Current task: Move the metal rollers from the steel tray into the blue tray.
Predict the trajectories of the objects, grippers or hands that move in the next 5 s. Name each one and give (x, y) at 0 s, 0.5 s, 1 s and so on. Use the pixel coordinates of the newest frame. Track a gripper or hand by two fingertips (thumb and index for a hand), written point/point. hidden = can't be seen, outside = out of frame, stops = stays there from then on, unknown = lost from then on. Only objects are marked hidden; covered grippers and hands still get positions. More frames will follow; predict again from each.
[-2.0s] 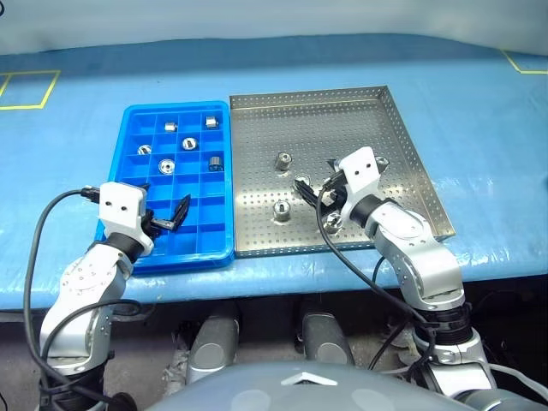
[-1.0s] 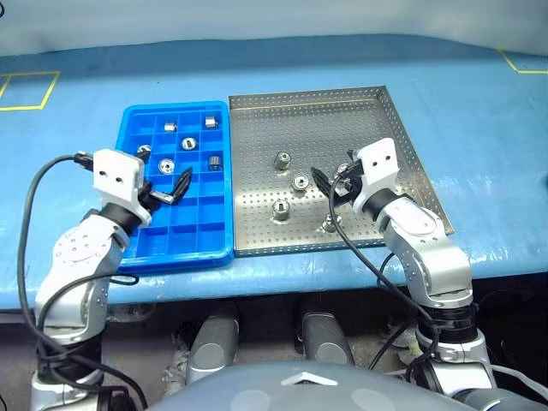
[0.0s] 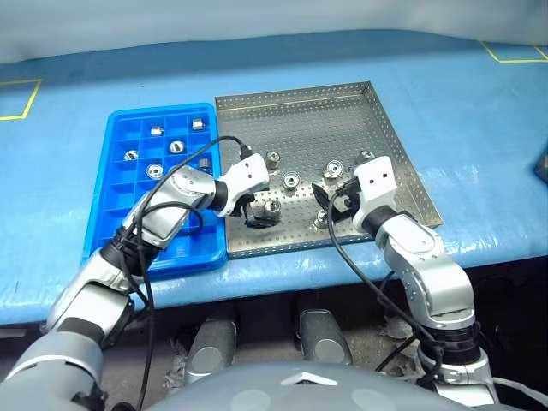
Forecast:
metal roller: (272, 210) (272, 210) (200, 139) (123, 178) (137, 186) hidden (113, 204) (110, 205) hidden (150, 182) (156, 179)
metal roller: (271, 160) (271, 160) (271, 160) (288, 160) (284, 160) (277, 160) (268, 160) (243, 158) (153, 146) (117, 212) hidden
metal roller: (290, 181) (290, 181) (290, 181) hidden hidden (295, 181) (287, 180) (279, 179) hidden (314, 183) (319, 185)
metal roller: (333, 170) (333, 170) hidden (348, 174) (345, 173) hidden (325, 167) (324, 165) (335, 166) (351, 174) (358, 176)
metal roller: (321, 220) (321, 220) (321, 220) hidden hidden hidden (313, 214) (311, 213) hidden (344, 223) (350, 226)
metal roller: (365, 159) (365, 159) (365, 159) (382, 166) (377, 164) (370, 161) (360, 157) (354, 155) (368, 160) (391, 170) (399, 173)
left gripper: (271, 201)/(279, 221) (276, 202)/(281, 217) (192, 135)/(211, 142) (115, 174)/(135, 174) (142, 166)/(167, 164) (202, 114)/(239, 121) (244, 141)/(265, 151) (240, 151)/(254, 158) (146, 142)/(166, 142) (109, 207)/(130, 204) (111, 199)/(157, 193)
right gripper: (312, 183)/(353, 170) (308, 182)/(349, 169) (279, 177)/(316, 158) (244, 183)/(276, 158) (254, 184)/(286, 162) (273, 183)/(308, 164) (280, 186)/(316, 169) (274, 186)/(310, 169) (235, 184)/(266, 158) (188, 214)/(209, 175) (193, 210)/(216, 172)

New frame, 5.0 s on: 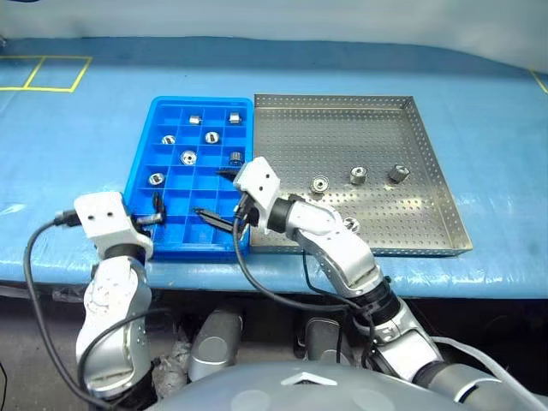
metal roller: (156, 179) (132, 192) (119, 199) (116, 200) (118, 199) (129, 193) (140, 187) hidden (133, 193) (127, 196) (126, 197)
metal roller: hidden (117, 257) (115, 259) (113, 261) (114, 260) (118, 255) hidden (130, 247) (125, 250) (121, 255) (119, 256)
metal roller: (319, 185) (299, 182) (289, 179) (289, 177) (270, 168) (197, 155) (152, 194) hidden (158, 216) (154, 219) (153, 220)
metal roller: (358, 176) (339, 169) (328, 165) (325, 164) (322, 164) hidden (344, 169) (346, 169) hidden hidden hidden
metal roller: (350, 226) (329, 219) (321, 216) (320, 215) (317, 214) hidden hidden hidden hidden (324, 223) (323, 222)
metal roller: (399, 173) (375, 163) (361, 158) (358, 157) (360, 157) (369, 160) (380, 165) (380, 165) (376, 164) (371, 162) (369, 161)
left gripper: (111, 199)/(157, 193) (204, 156)/(244, 163) (258, 156)/(288, 170) (280, 169)/(298, 184) (264, 164)/(278, 173) (189, 156)/(209, 158) (145, 193)/(170, 194) (154, 183)/(202, 181) (208, 179)/(250, 192) (241, 187)/(277, 209) (243, 190)/(278, 211)
right gripper: (193, 210)/(216, 172) (258, 193)/(292, 169) (288, 186)/(326, 168) (286, 186)/(325, 168) (277, 184)/(315, 166) (253, 188)/(286, 163) (234, 193)/(263, 164) (247, 178)/(281, 156) (292, 167)/(335, 160) (323, 172)/(369, 173) (328, 165)/(358, 168)

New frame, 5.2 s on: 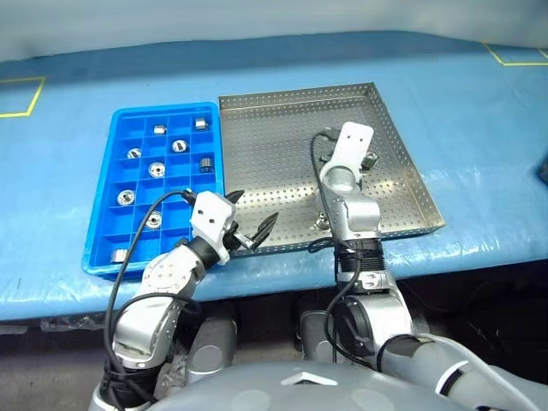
metal roller: (126, 198) (142, 189) (164, 178) (181, 171) (154, 184) (128, 197) (128, 196) (132, 194) (137, 191) (148, 186) (158, 181)
metal roller: (119, 256) (128, 248) hidden (164, 223) (142, 240) (120, 256) (121, 255) (125, 252) (128, 249) hidden hidden
metal roller: (152, 220) hidden (186, 203) (200, 198) (177, 209) (154, 220) (155, 220) (158, 217) (163, 215) (172, 211) (181, 206)
metal roller: hidden (238, 153) (222, 172) (225, 174) (200, 183) (176, 192) (176, 191) (180, 190) (185, 188) (195, 185) (205, 182)
metal roller: (323, 222) hidden (356, 233) (369, 239) (348, 231) (326, 223) (328, 221) (320, 209) (257, 160) (248, 178) (238, 196)
metal roller: (369, 161) (386, 168) (411, 179) (428, 189) (400, 176) (372, 162) (373, 162) (377, 163) (383, 166) (394, 172) (405, 177)
left gripper: (244, 191)/(278, 212) (177, 196)/(220, 203) (150, 215)/(197, 216) (155, 213)/(202, 215) (201, 206)/(241, 219) (247, 198)/(280, 223) (249, 198)/(283, 223) (240, 200)/(275, 221) (199, 201)/(239, 214) (193, 204)/(234, 217) (187, 206)/(228, 221)
right gripper: (330, 163)/(353, 166) (229, 152)/(248, 147) (212, 174)/(232, 165) (207, 172)/(243, 159) (258, 180)/(294, 167) (309, 187)/(344, 176) (311, 218)/(341, 209) (312, 214)/(331, 203) (248, 165)/(267, 155) (245, 162)/(270, 150) (242, 159)/(274, 145)

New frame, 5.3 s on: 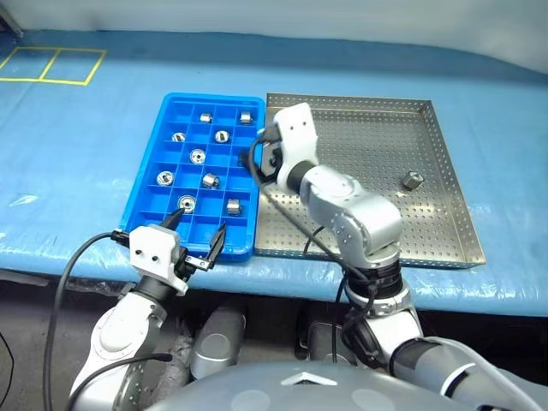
metal roller: (164, 178) (134, 193) (128, 197) (130, 196) (130, 196) (131, 195) (143, 188) (166, 177) (167, 177) (156, 182) hidden
metal roller: hidden (125, 252) (120, 256) (122, 255) (122, 254) (124, 253) hidden (152, 231) (157, 229) hidden hidden
metal roller: (187, 204) (159, 218) (154, 220) (156, 220) (157, 219) (158, 218) (168, 213) (188, 203) (189, 203) (179, 206) hidden
metal roller: (211, 181) (181, 190) (176, 193) (178, 192) (179, 192) (180, 191) (191, 187) (211, 180) (212, 180) (203, 182) (181, 190)
metal roller: (233, 206) hidden hidden hidden hidden hidden (217, 212) hidden hidden (227, 209) (208, 214)
metal roller: (412, 181) (380, 165) (372, 162) (375, 163) (375, 164) hidden (218, 150) (197, 223) (209, 230) (197, 236) (182, 245)
left gripper: (183, 208)/(225, 223) (235, 195)/(271, 218) (246, 195)/(281, 218) (246, 198)/(282, 220) (244, 199)/(281, 220) (221, 189)/(261, 204) (164, 203)/(210, 213) (151, 247)/(196, 259) (160, 221)/(207, 234) (174, 171)/(218, 186) (162, 166)/(205, 173)
right gripper: (241, 157)/(276, 142) (330, 125)/(378, 135) (344, 141)/(392, 152) (355, 150)/(389, 159) (365, 160)/(384, 167) (328, 136)/(349, 142) (211, 157)/(229, 144) (192, 230)/(206, 216) (210, 221)/(232, 199) (243, 189)/(270, 164) (269, 188)/(300, 166)
hand on the left: outside outside (0, 377)/(4, 348) (2, 361)/(37, 334) (5, 358)/(65, 330) outside outside outside outside outside outside

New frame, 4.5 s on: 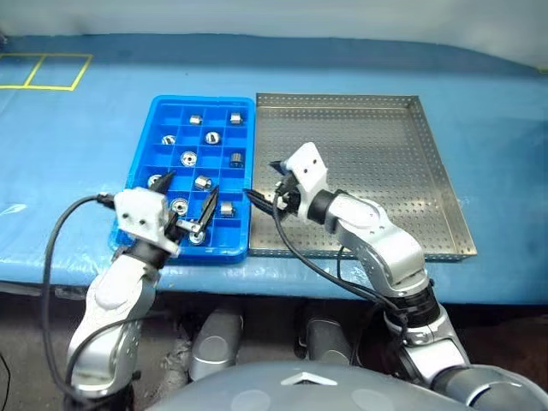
metal roller: (156, 182) hidden hidden hidden hidden hidden hidden hidden (135, 192) stops
metal roller: (179, 206) hidden hidden hidden hidden hidden (160, 216) stops
metal roller: (203, 182) (181, 190) (183, 189) stops
metal roller: (227, 209) (208, 214) (211, 213) stops
metal roller: (197, 236) (182, 245) (186, 244) stops
left gripper: (174, 171)/(218, 186) (162, 166)/(205, 173) (142, 176)/(189, 175) (140, 179)/(188, 178) (139, 176)/(186, 175) (137, 176)/(185, 176) (134, 178)/(182, 177) (133, 176)/(180, 177) (128, 178)/(176, 184) (139, 180)/(185, 190) (152, 181)/(197, 191)
right gripper: (243, 189)/(270, 164) (269, 188)/(300, 166) (264, 192)/(293, 168) (264, 193)/(293, 170) (264, 193)/(293, 170) (261, 190)/(290, 166) (261, 189)/(290, 165) (261, 189)/(290, 165) (264, 188)/(294, 165) (270, 184)/(300, 162) (270, 185)/(301, 163)

